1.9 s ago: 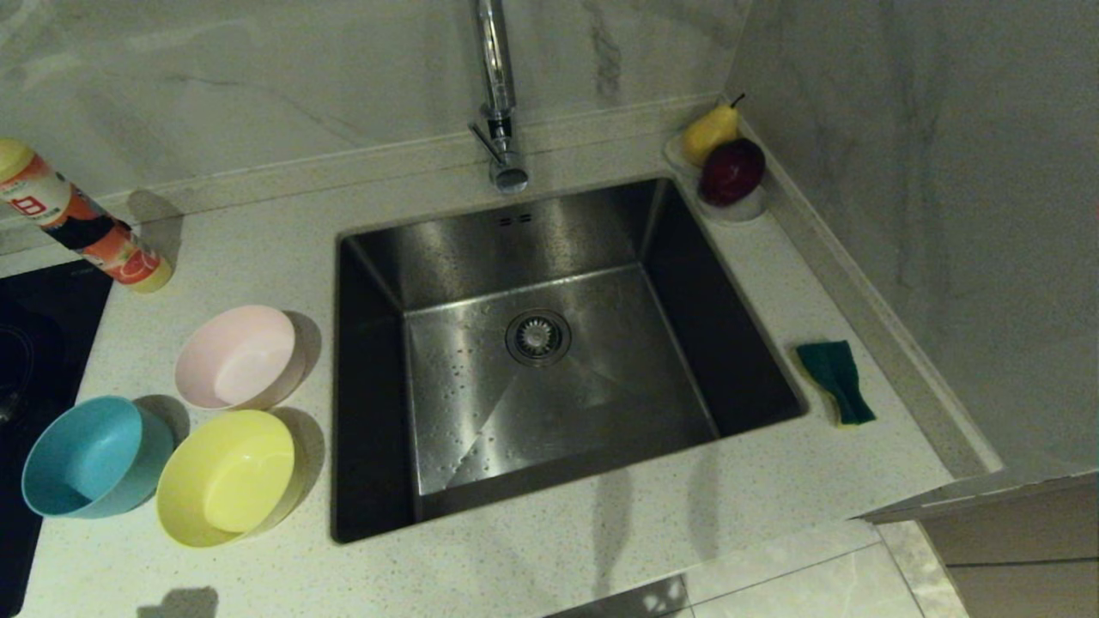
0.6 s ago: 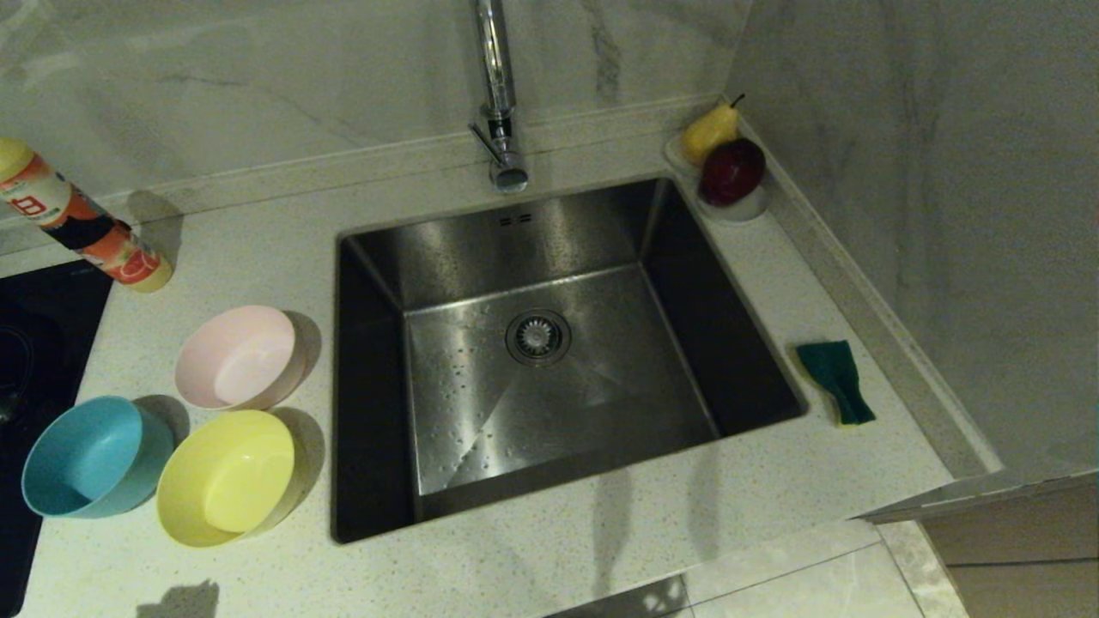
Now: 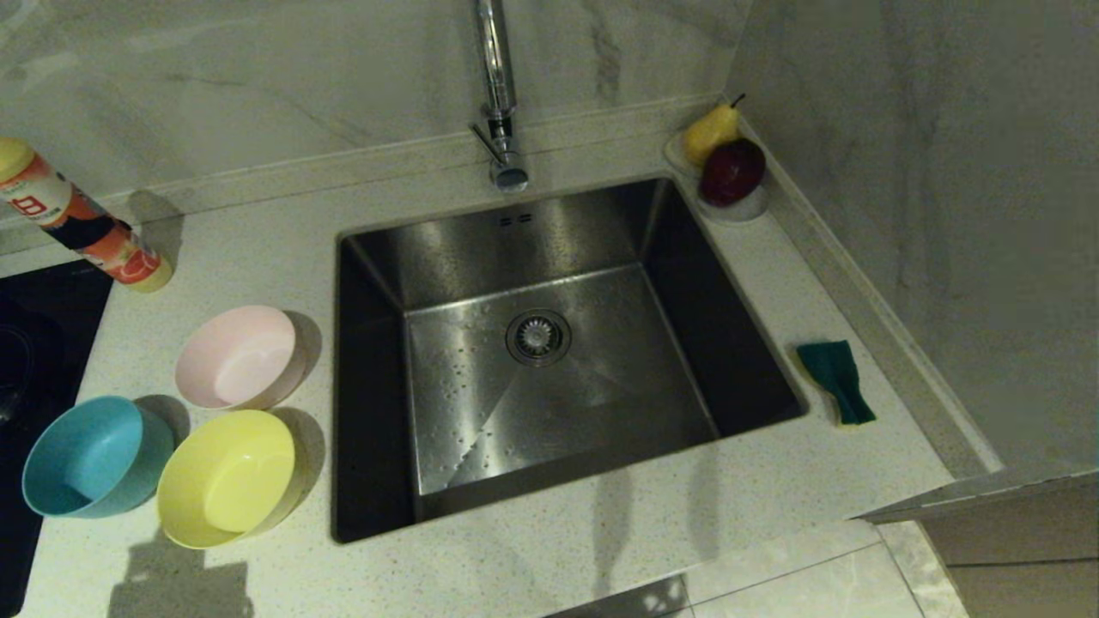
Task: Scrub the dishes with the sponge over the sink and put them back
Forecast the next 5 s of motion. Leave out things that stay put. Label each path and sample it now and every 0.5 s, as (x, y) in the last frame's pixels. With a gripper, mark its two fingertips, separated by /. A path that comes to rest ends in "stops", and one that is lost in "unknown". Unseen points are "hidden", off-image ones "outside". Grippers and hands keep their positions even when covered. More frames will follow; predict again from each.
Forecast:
robot's left gripper: outside outside (86, 247)/(88, 246) (107, 252)/(128, 243) (57, 253)/(127, 218) (14, 264)/(103, 217) (41, 262)/(128, 215) (71, 253)/(153, 209) (78, 238)/(157, 195) (92, 233)/(145, 205) (88, 234)/(127, 213)

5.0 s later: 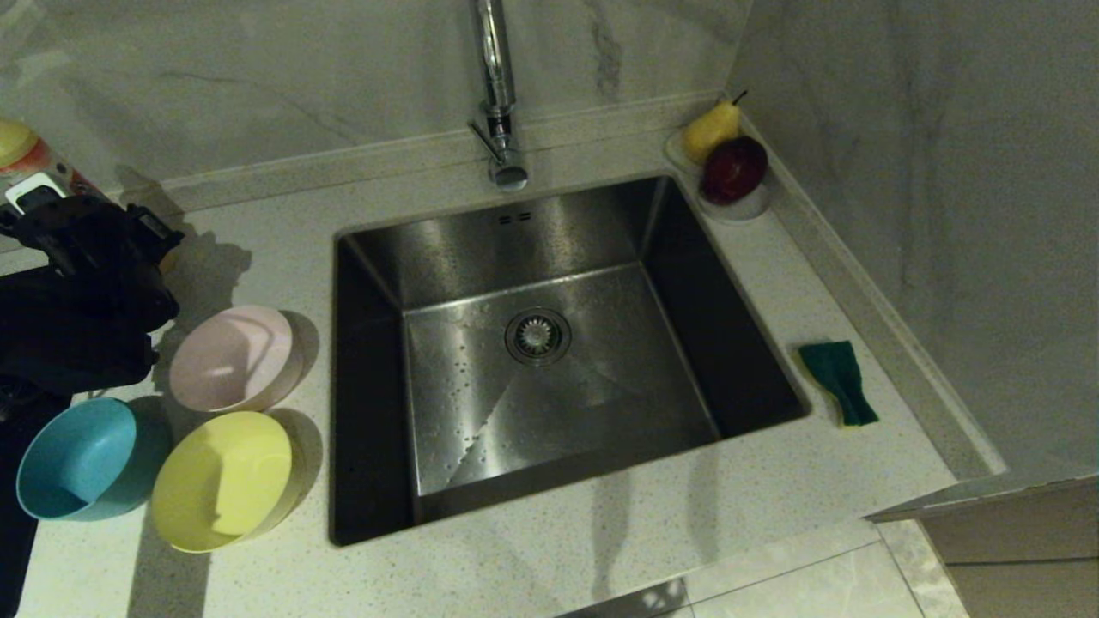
orange and yellow dish soap bottle: (77, 197) (47, 164) (21, 122) (3, 94) hidden hidden hidden hidden hidden hidden hidden
robot's left gripper: (88, 234)/(127, 213) (50, 200)/(93, 178) outside/(19, 102) outside outside outside outside outside outside outside outside

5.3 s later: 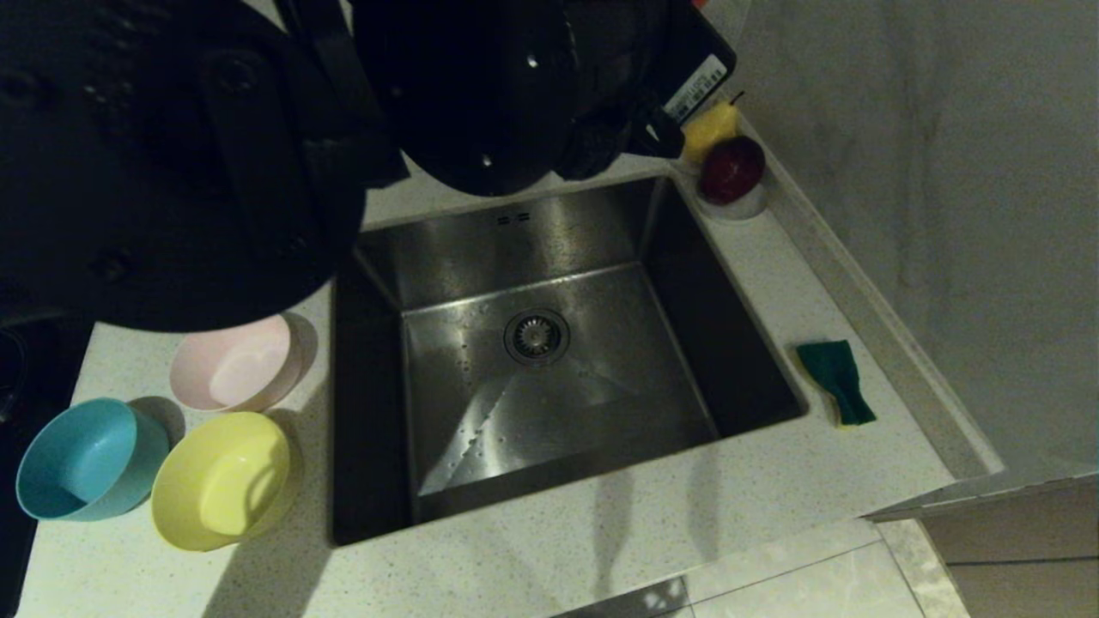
orange and yellow dish soap bottle: (642, 48) (718, 111) (782, 174) (777, 244) (760, 295) (743, 347) (743, 357) stops
robot's left gripper: outside/(679, 32) (658, 115)/(698, 166) (673, 185)/(701, 231) (685, 230)/(700, 277) (678, 277)/(686, 321) (671, 317)/(674, 359) (678, 318)/(676, 360) (669, 323)/(666, 364) (678, 327)/(673, 367) stops

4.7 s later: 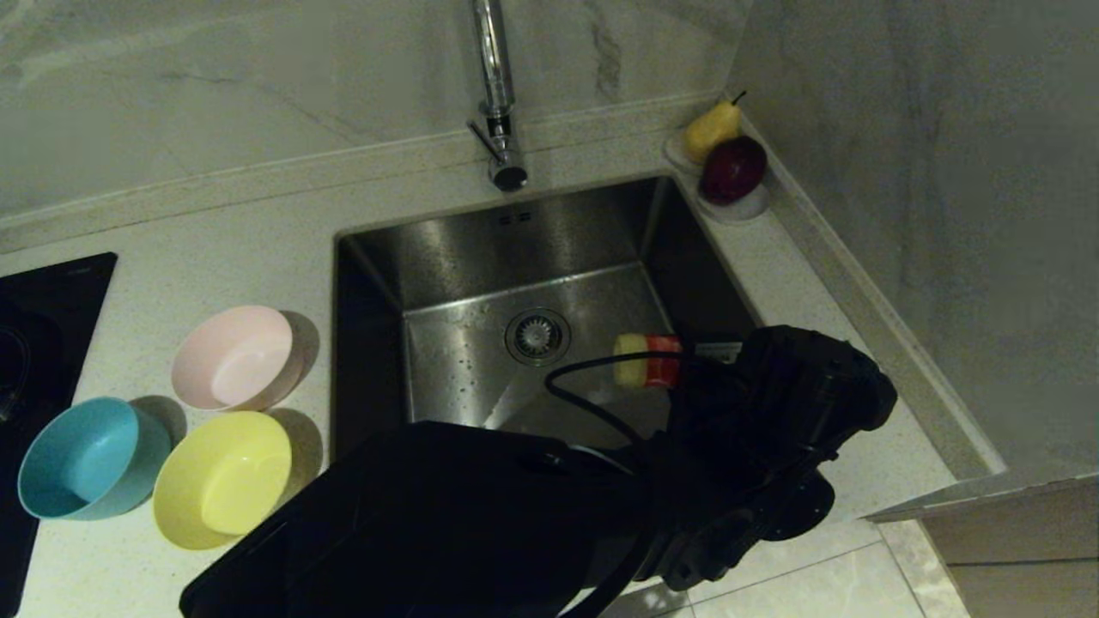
orange and yellow dish soap bottle: (744, 366) (742, 364) (740, 362) (738, 361) (739, 364) (740, 365) (740, 360) (747, 315) (793, 232) (831, 141) hidden
robot's left gripper: (680, 326)/(673, 366) (676, 331)/(669, 370) (674, 321)/(667, 360) (677, 316)/(669, 355) (677, 319)/(669, 358) (678, 321)/(669, 360) (678, 315)/(671, 354) (683, 288)/(684, 328) (699, 224)/(719, 264) (704, 89)/(757, 128) outside

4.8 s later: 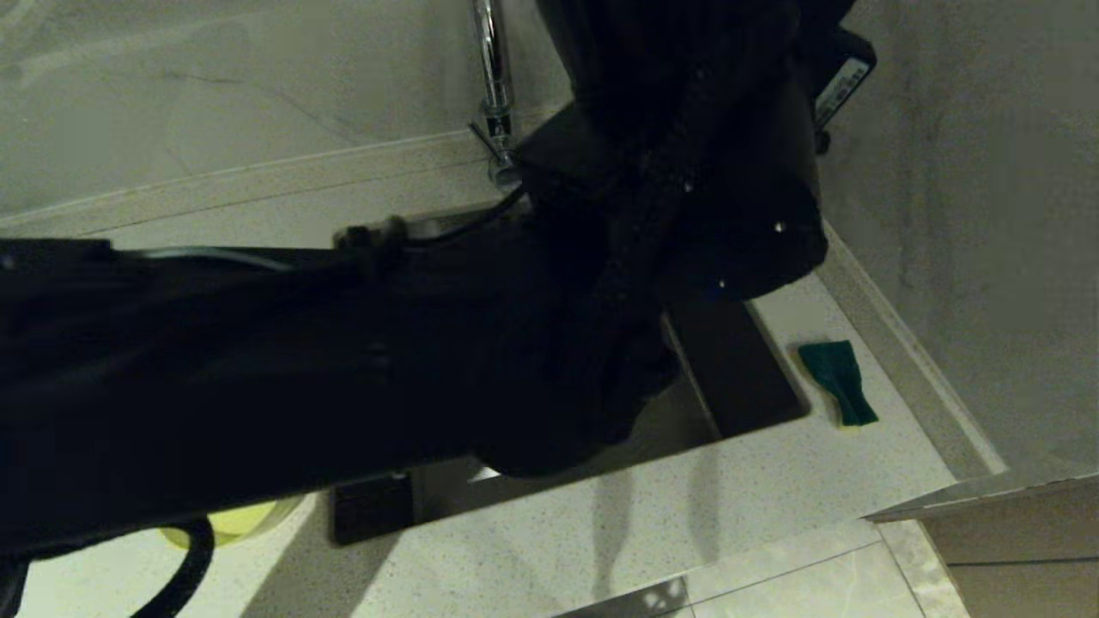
orange and yellow dish soap bottle: hidden hidden hidden hidden hidden hidden (12, 79) (44, 123) (78, 152) (88, 156) (100, 163)
robot's left gripper: outside/(780, 13) outside outside outside outside outside outside/(50, 99) (47, 168)/(97, 149) (92, 208)/(134, 188) (100, 207)/(140, 187) (109, 209)/(148, 189)

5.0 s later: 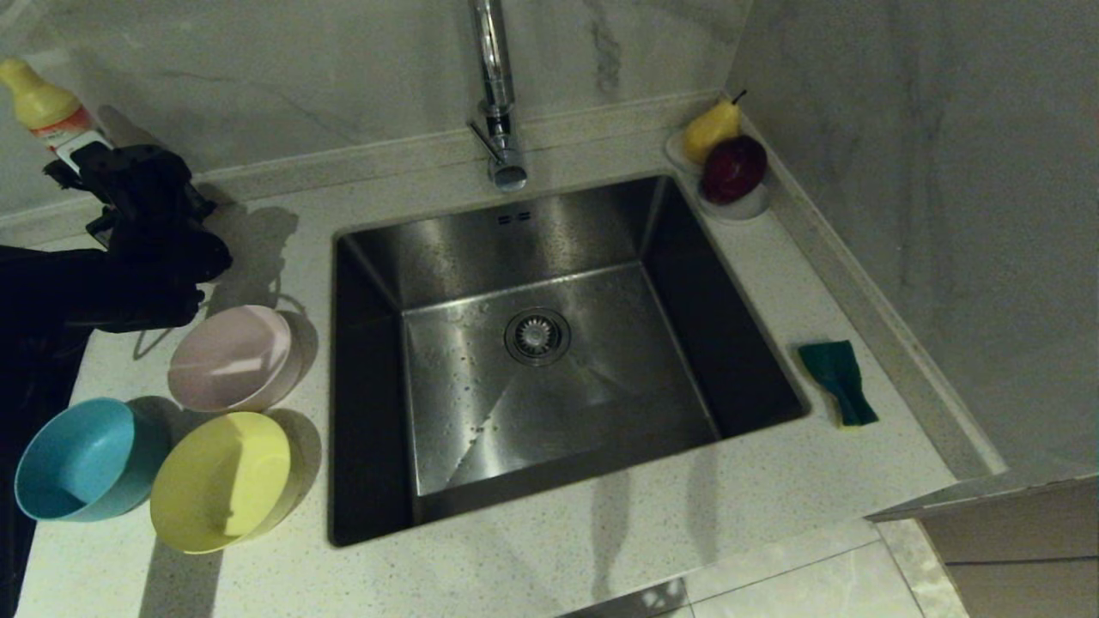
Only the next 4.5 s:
robot's left gripper: (109, 209)/(148, 189) (107, 218)/(154, 193) (82, 211)/(151, 173) outside/(77, 86) outside outside outside (2, 211)/(3, 211) (263, 179)/(264, 179) (382, 120)/(382, 120)

